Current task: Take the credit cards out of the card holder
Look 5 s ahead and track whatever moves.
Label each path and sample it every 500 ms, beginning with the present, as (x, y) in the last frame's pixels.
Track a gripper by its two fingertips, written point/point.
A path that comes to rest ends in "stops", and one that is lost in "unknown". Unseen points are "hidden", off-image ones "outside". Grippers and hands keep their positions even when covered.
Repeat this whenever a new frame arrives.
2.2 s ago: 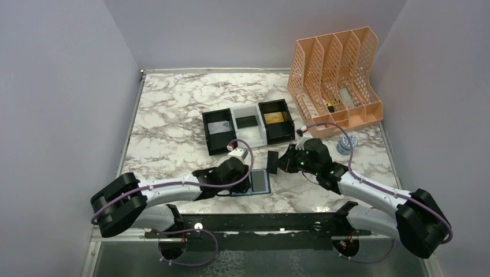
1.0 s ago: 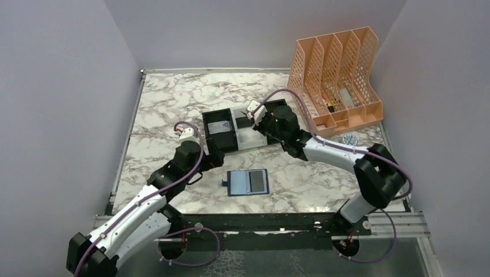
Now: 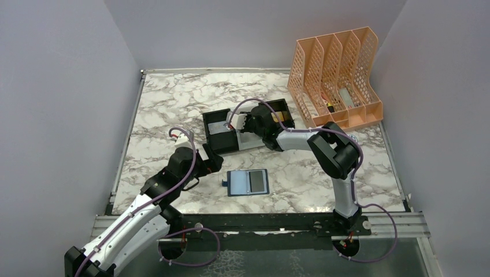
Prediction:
robot's left gripper: (203, 163)/(222, 158) (205, 164)/(223, 159) (210, 165)/(228, 161) (223, 165)/(240, 163) (226, 163)/(242, 162) (228, 161)/(243, 161) (246, 170)/(256, 171) (248, 176)/(256, 176) (247, 177)/(253, 177) stops
robot's right gripper: (246, 117)/(247, 113) (247, 119)/(248, 114) (247, 116)/(249, 111) (256, 126)/(261, 124) (263, 153)/(267, 153) (260, 165)/(264, 165) (262, 174)/(265, 173) (262, 180)/(264, 180) (262, 176)/(264, 176) (259, 180)/(261, 179) (259, 180)/(261, 180)

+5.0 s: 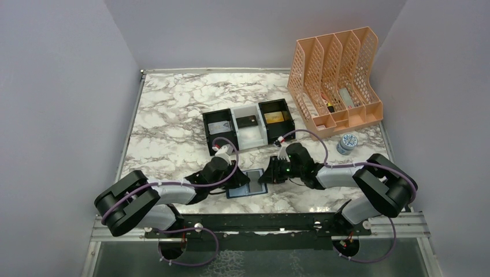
second black credit card: (255, 181) (255, 181) (253, 181) (252, 182) (251, 182) (251, 182) (248, 181) stops

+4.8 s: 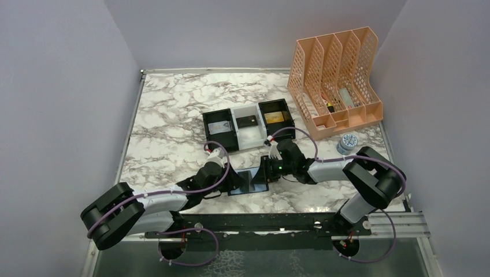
second black credit card: (246, 181) (247, 181) (245, 180) (241, 177) (239, 176) (244, 175) (249, 175) (252, 176) (258, 168) (264, 155) (263, 130)
robot's left gripper: (241, 181)/(246, 180) (245, 179)/(250, 178) (246, 180)/(246, 180) (242, 179)/(242, 179) (235, 175)/(235, 175) (244, 176)/(244, 176) (250, 176)/(250, 176) (252, 177)/(252, 177) (248, 177)/(253, 182) (228, 158)/(247, 160) (195, 144)/(217, 140)
robot's right gripper: (253, 181)/(255, 180) (251, 179)/(253, 179) (251, 179)/(253, 178) (256, 174)/(260, 173) (262, 169)/(268, 167) (261, 178)/(265, 173) (256, 182)/(257, 178) (254, 179)/(254, 178) (256, 174)/(256, 174) (267, 157)/(267, 157) (265, 131)/(265, 131)

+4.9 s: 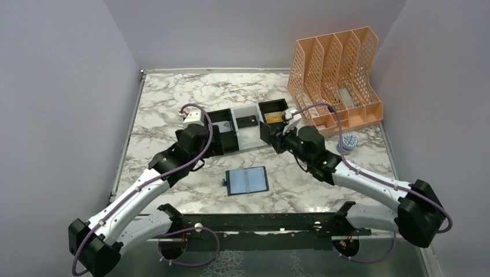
second black credit card: (266, 133) (253, 116) (243, 122) hidden hidden hidden hidden (247, 122) stops
robot's left gripper: (200, 145)/(222, 142) (183, 146)/(206, 143) (174, 147)/(198, 142) (169, 147)/(193, 141) (171, 146)/(194, 141) (171, 146)/(195, 141) (172, 146)/(195, 141) (175, 146)/(198, 142) (215, 154)/(231, 153) (233, 170)/(245, 171) (234, 179)/(241, 179)
robot's right gripper: (267, 135)/(267, 135) (256, 120)/(256, 120) (251, 117)/(251, 117) (248, 114)/(249, 113) (247, 119)/(249, 115) (248, 122)/(250, 118) (245, 125)/(249, 117) (249, 124)/(257, 117) (261, 170)/(267, 169) (260, 177)/(263, 176) (259, 179)/(261, 178)

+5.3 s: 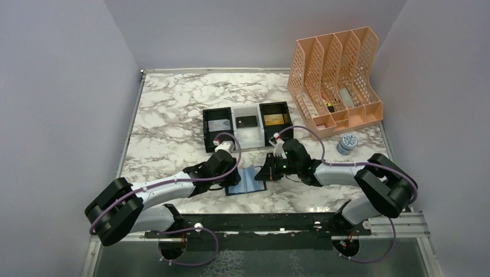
robot's left gripper: (235, 179)/(241, 179) (236, 179)/(241, 179) (234, 180)/(240, 180) (233, 180)/(243, 180) (230, 179)/(242, 180) (229, 180)/(240, 180) (241, 182)/(243, 182) (243, 183)/(244, 183) (227, 174)/(246, 176) (199, 143)/(222, 140) (175, 137)/(198, 130)
robot's right gripper: (255, 178)/(255, 178) (255, 173)/(257, 173) (256, 178)/(260, 177) (257, 181)/(257, 181) (258, 181)/(258, 181) (258, 181)/(258, 181) (257, 182)/(257, 182) (252, 184)/(252, 184) (267, 164)/(277, 163) (291, 130)/(309, 127) (309, 113)/(329, 114)

